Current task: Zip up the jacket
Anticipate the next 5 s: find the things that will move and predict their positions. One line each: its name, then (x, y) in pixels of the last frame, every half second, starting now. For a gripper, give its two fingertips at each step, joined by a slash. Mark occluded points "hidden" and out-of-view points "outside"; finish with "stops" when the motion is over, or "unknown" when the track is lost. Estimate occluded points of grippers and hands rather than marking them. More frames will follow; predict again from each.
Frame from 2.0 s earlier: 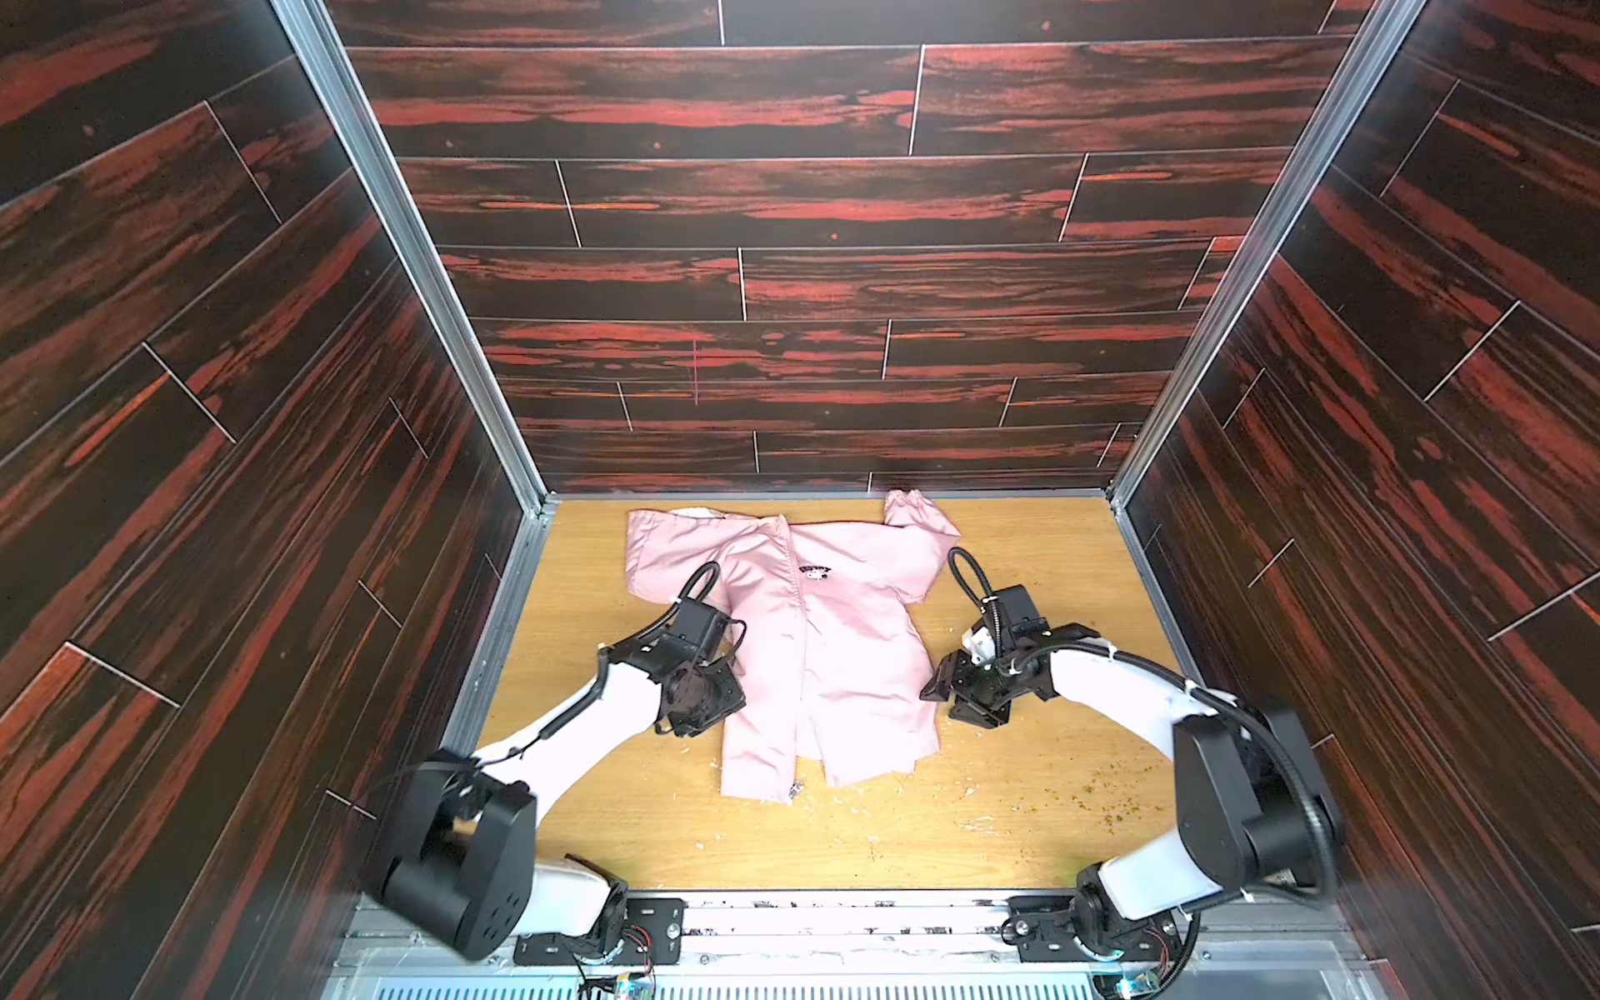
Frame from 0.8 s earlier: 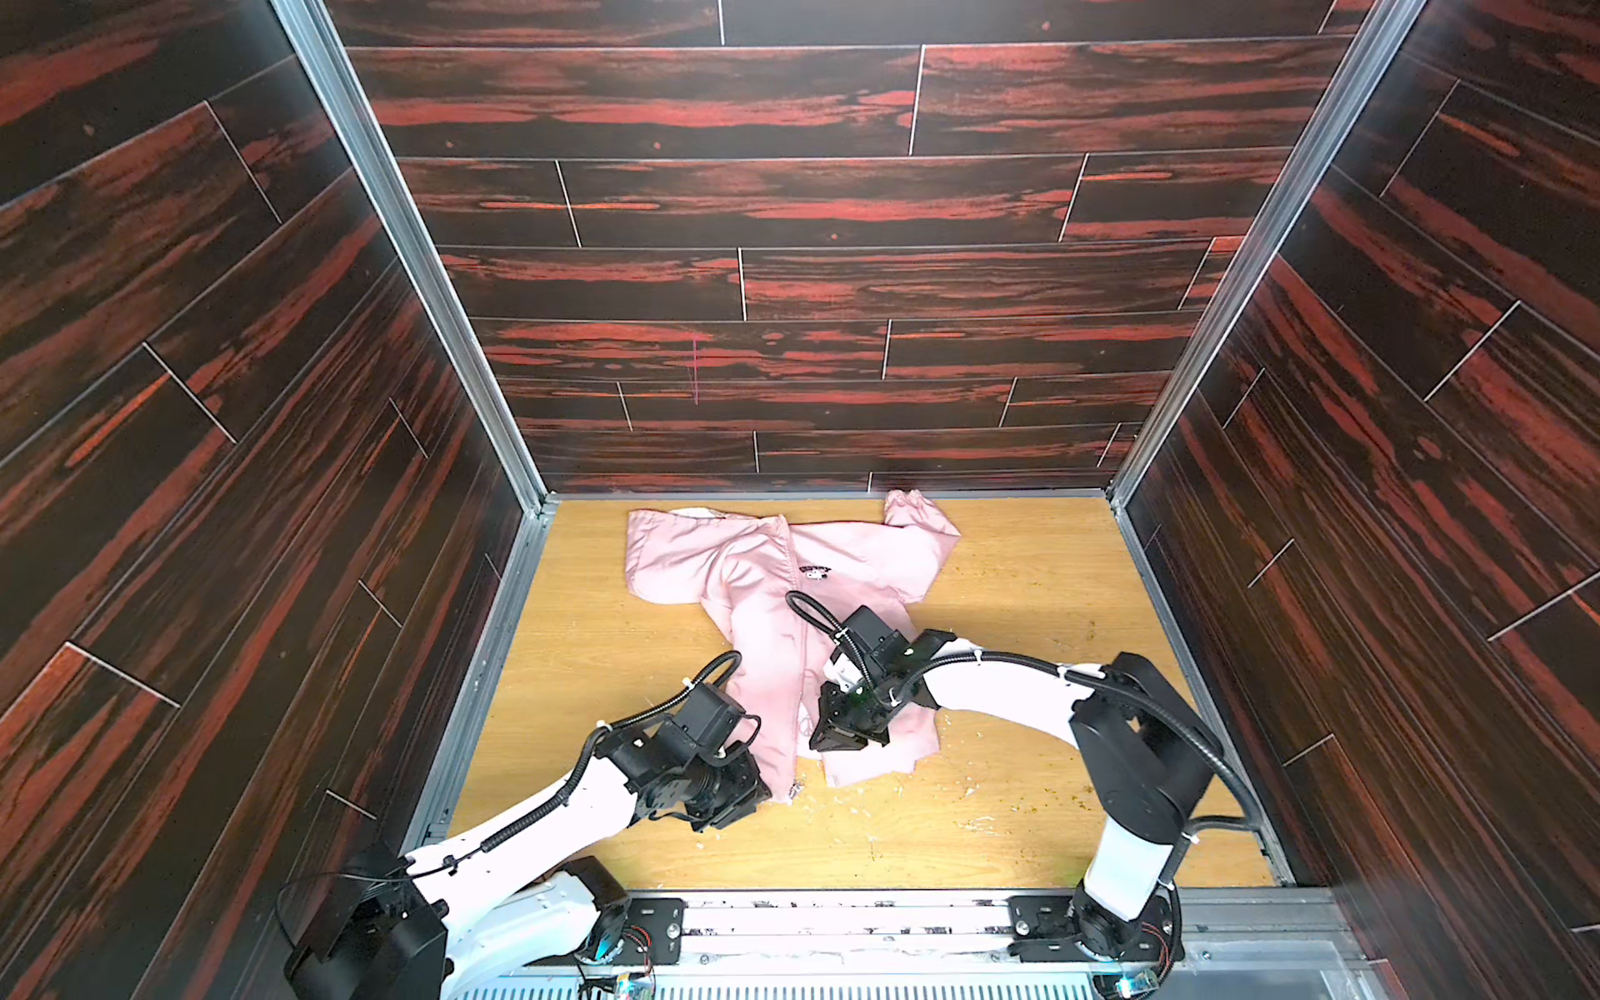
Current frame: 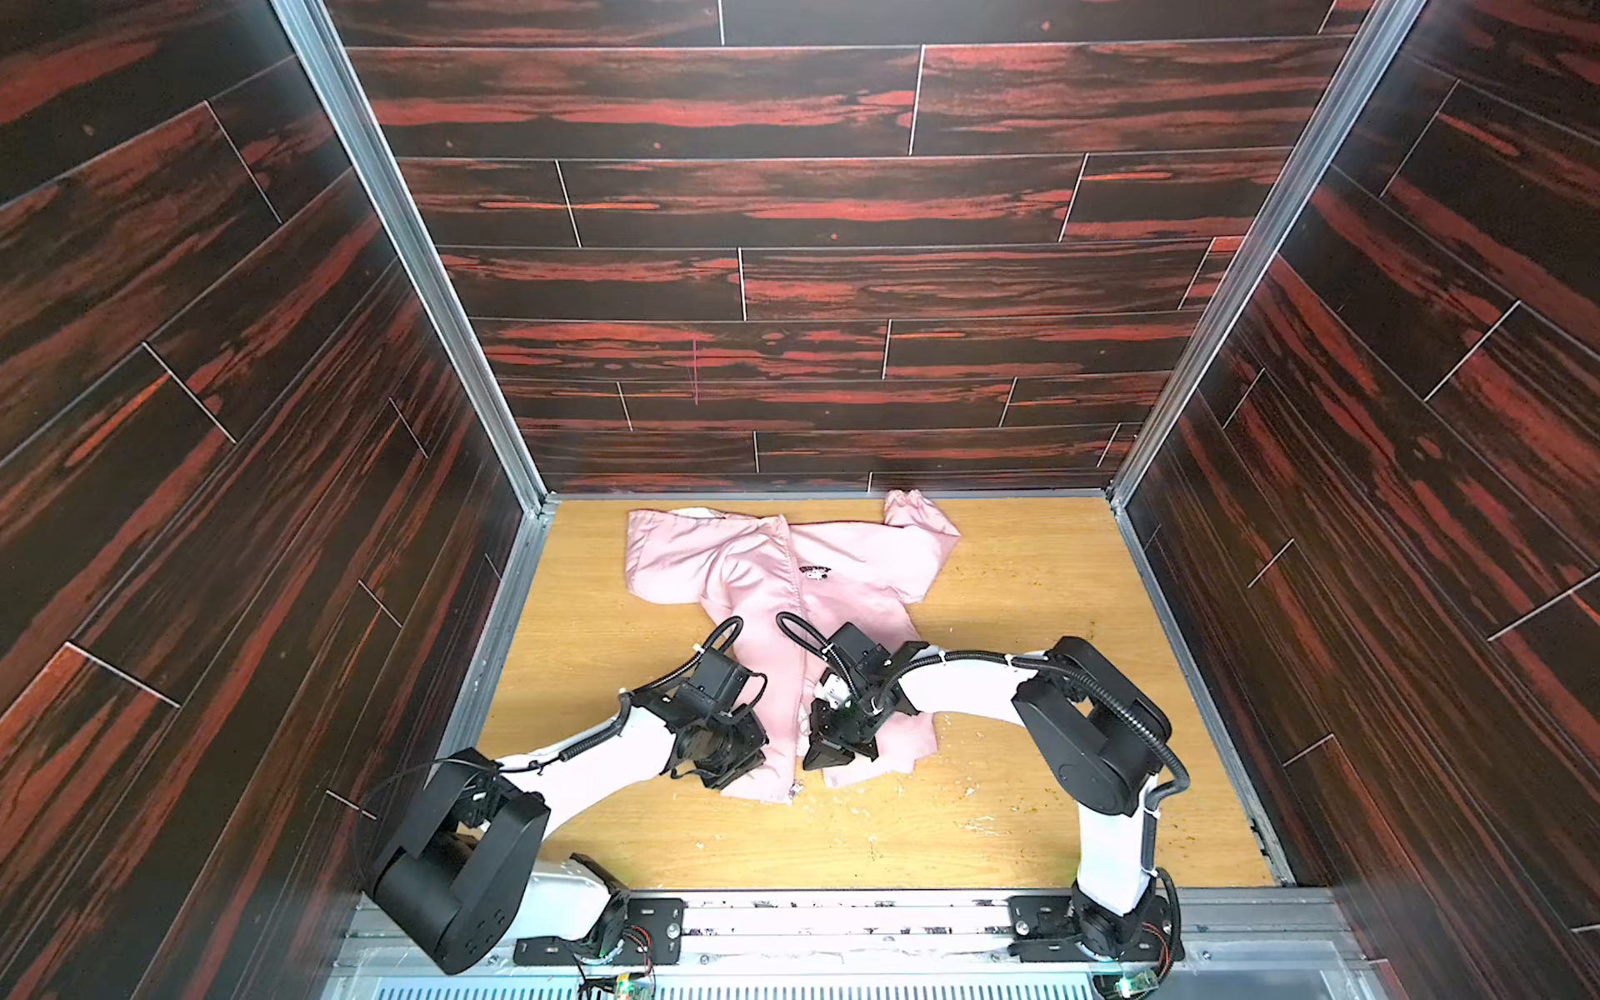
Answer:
robot's left gripper: (764, 760)/(764, 760) (770, 763)/(770, 763) (767, 767)/(767, 766) (762, 771)/(762, 771) (751, 763)/(757, 757) (727, 799)/(749, 770) (723, 829)/(743, 796) (728, 824)/(745, 791) (734, 806)/(751, 767) (740, 778)/(750, 733) (748, 763)/(755, 716)
robot's right gripper: (806, 767)/(806, 767) (799, 781)/(800, 781) (800, 788)/(801, 788) (783, 789)/(784, 789) (787, 765)/(797, 769) (785, 739)/(805, 750) (771, 756)/(790, 767) (767, 768)/(781, 777) (771, 769)/(772, 770) (758, 727)/(759, 728) (757, 723)/(758, 723)

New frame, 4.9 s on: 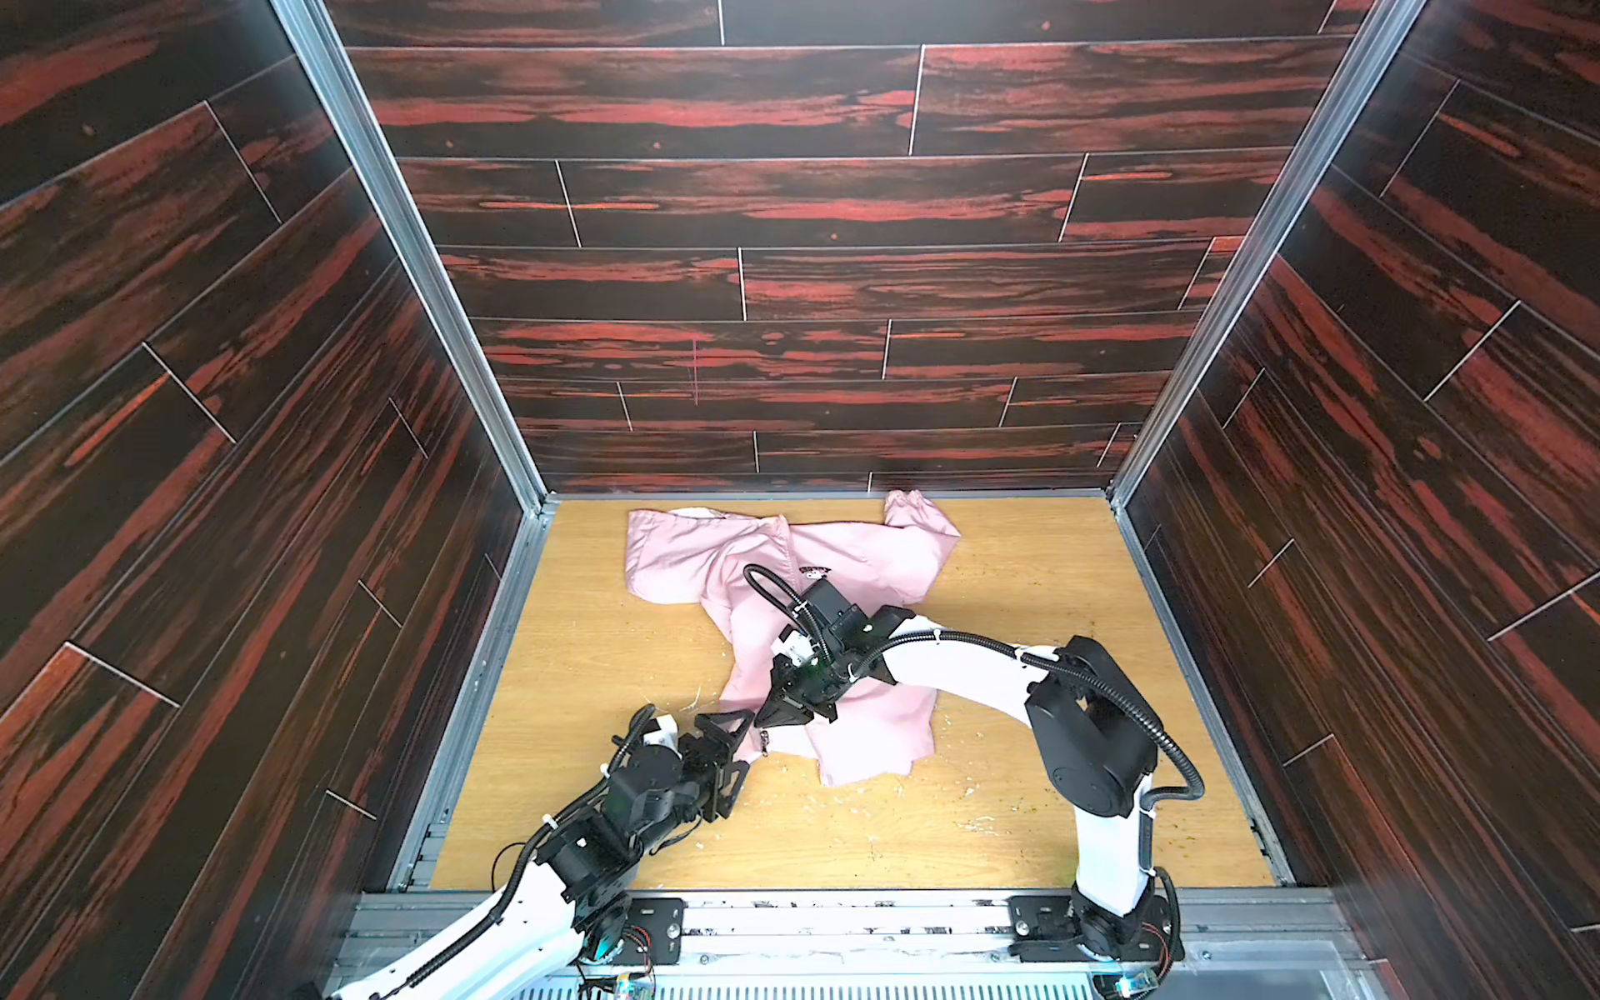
robot's left gripper: (747, 764)/(753, 717) (750, 753)/(755, 705) (756, 729)/(758, 681) (762, 705)/(761, 664) (764, 695)/(765, 672) (776, 689)/(777, 676) (775, 692)/(777, 675) (779, 694)/(781, 684) stops
robot's right gripper: (758, 723)/(759, 723) (750, 704)/(751, 705) (747, 698)/(748, 699) (762, 688)/(763, 689) (775, 684)/(776, 685) (778, 682)/(778, 683) (785, 676)/(786, 677) stops

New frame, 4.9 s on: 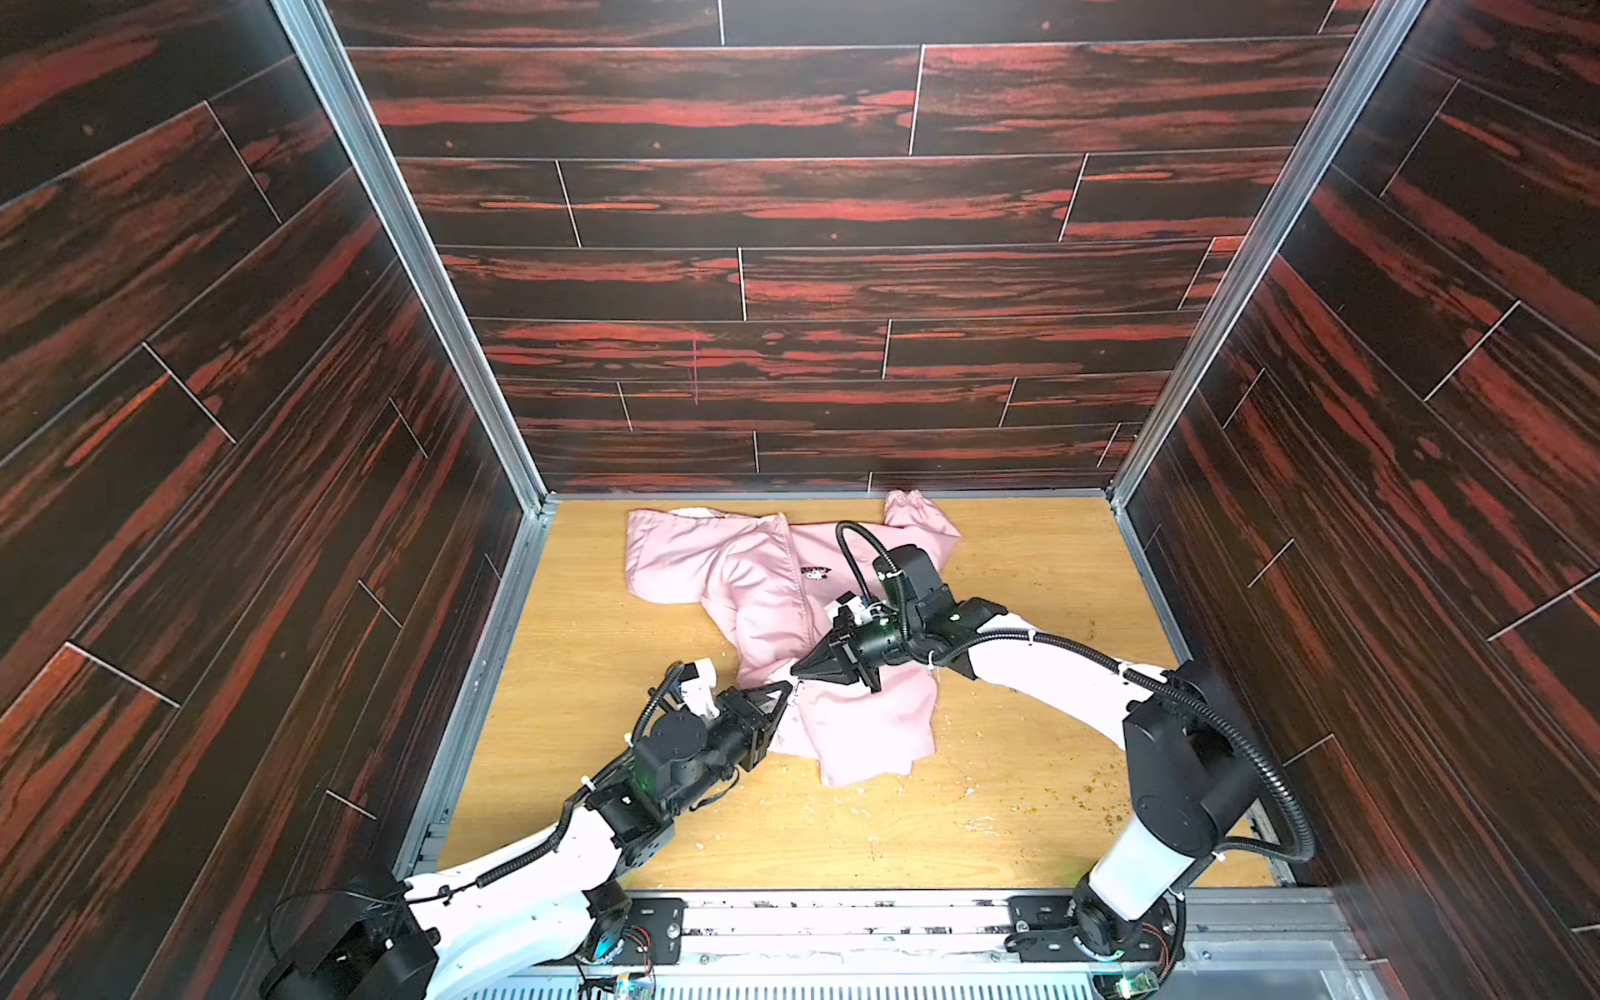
robot's left gripper: (790, 690)/(791, 687) (793, 689)/(793, 689) (795, 689)/(795, 688) (795, 694)/(795, 693) (769, 709)/(769, 708) (761, 720)/(761, 719) stops
robot's right gripper: (793, 672)/(794, 673) (795, 673)/(795, 674) (822, 662)/(844, 685) (880, 629)/(928, 655) (881, 752)/(906, 772) (863, 767)/(883, 789) (844, 748)/(858, 766) (820, 757)/(834, 773) (806, 756)/(817, 768) (797, 763)/(809, 775) (796, 766)/(802, 772)

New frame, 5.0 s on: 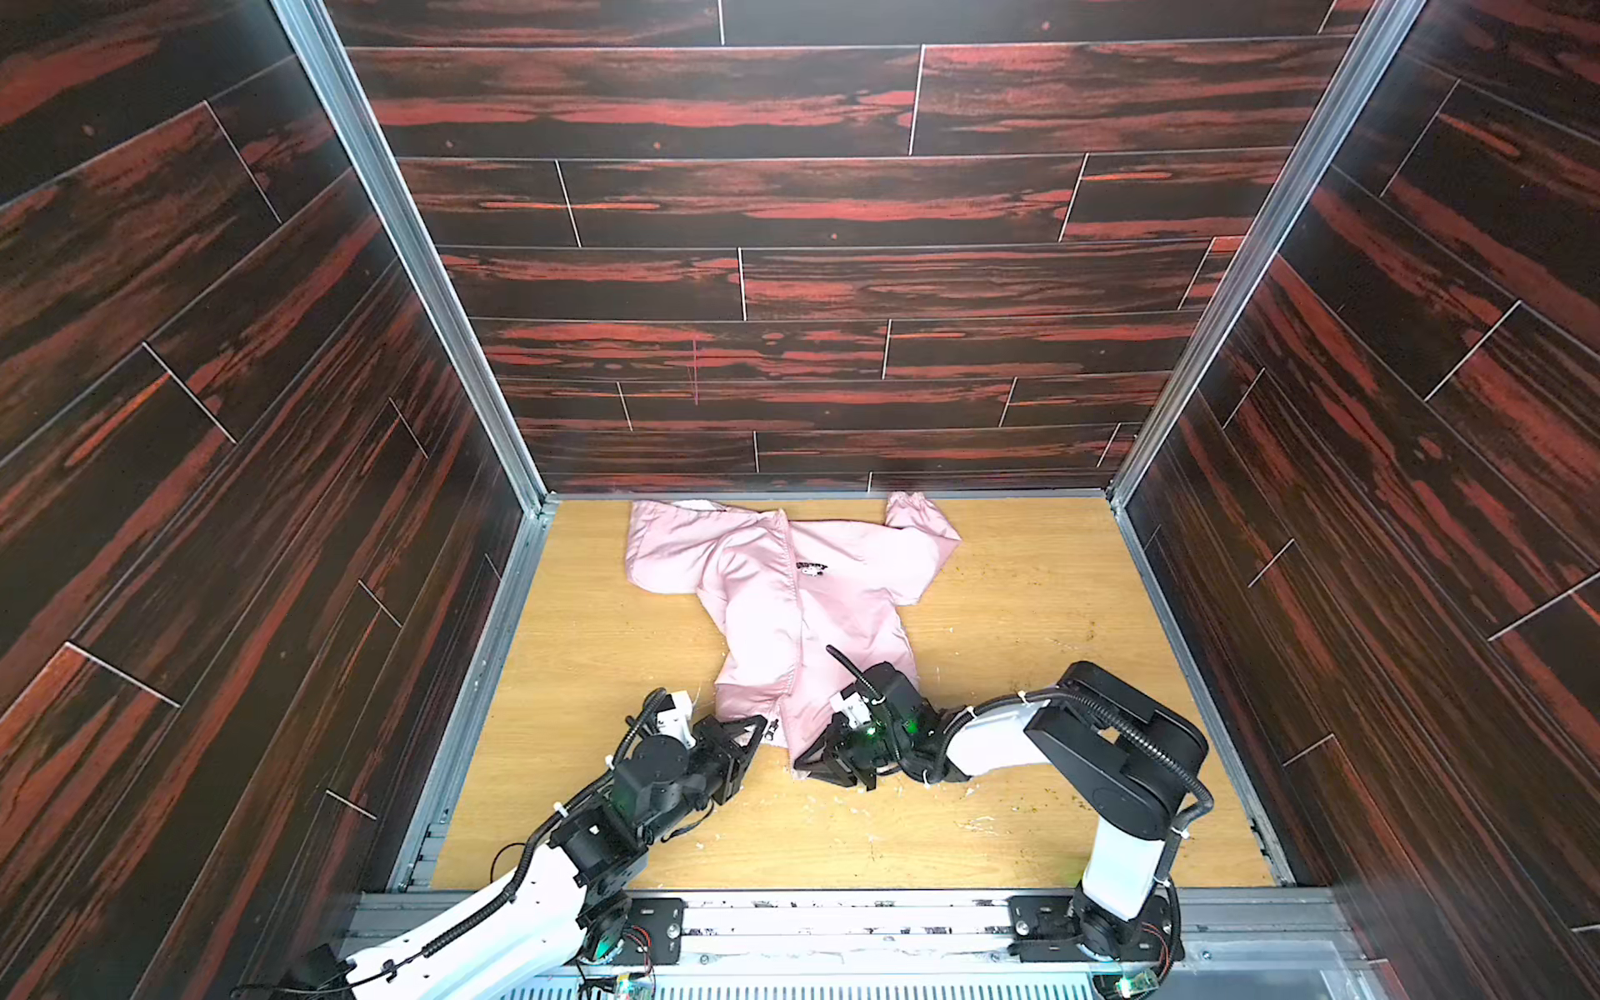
robot's left gripper: (764, 723)/(764, 722) (763, 723)/(763, 723) (761, 722)/(761, 722) (766, 721)/(766, 720) (766, 721)/(766, 720) (758, 719)/(758, 718) (763, 695)/(763, 694) (764, 669)/(765, 668) (789, 619)/(789, 618) (801, 582)/(801, 582) (800, 572)/(799, 572)
robot's right gripper: (796, 766)/(802, 772) (798, 770)/(799, 770) (802, 762)/(803, 763) (800, 766)/(809, 772) (798, 769)/(802, 772) (806, 762)/(807, 762) (844, 676)/(845, 676) (841, 663)/(841, 663) (809, 596)/(809, 596) (829, 567)/(829, 567) (831, 555)/(831, 556)

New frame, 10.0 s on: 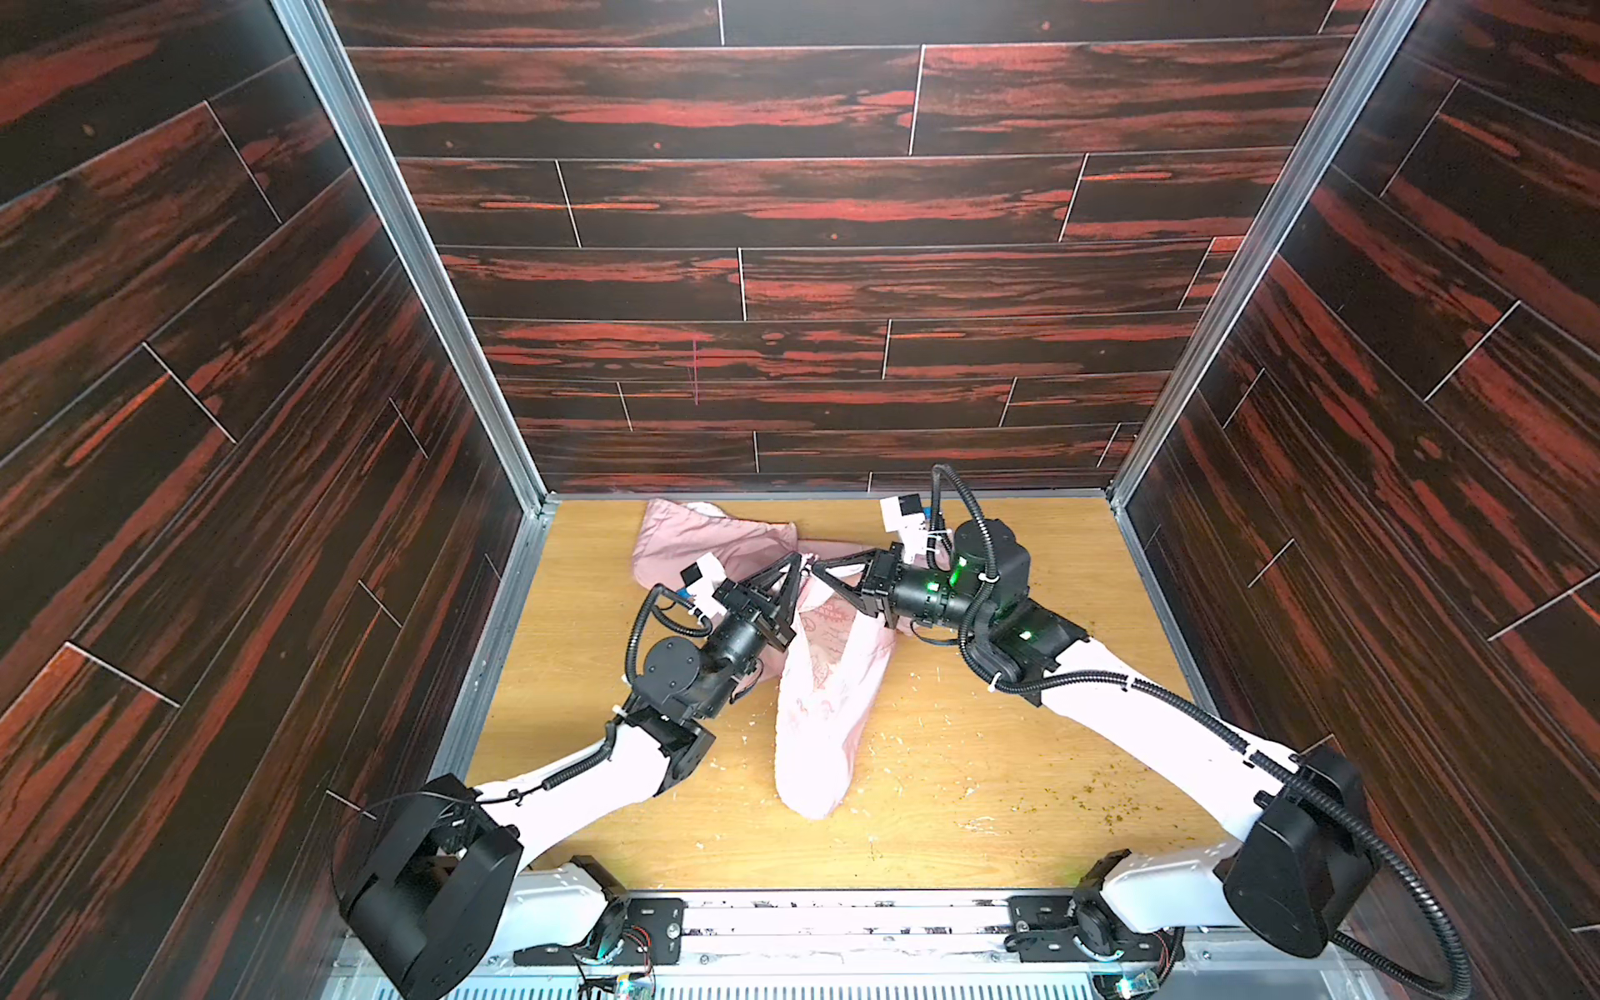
robot's left gripper: (797, 555)/(797, 555) (801, 551)/(800, 551) (797, 562)/(795, 559) (793, 569)/(787, 559) (800, 576)/(797, 570) (800, 571)/(799, 570) (784, 584)/(784, 583) (777, 597)/(780, 579) (795, 611)/(798, 589) (799, 600)/(800, 590) (797, 592)/(797, 592)
robot's right gripper: (813, 571)/(813, 571) (816, 566)/(816, 567) (814, 574)/(814, 575) (812, 587)/(812, 588) (814, 590)/(814, 591) (817, 596)/(818, 596) (808, 608)/(808, 608) stops

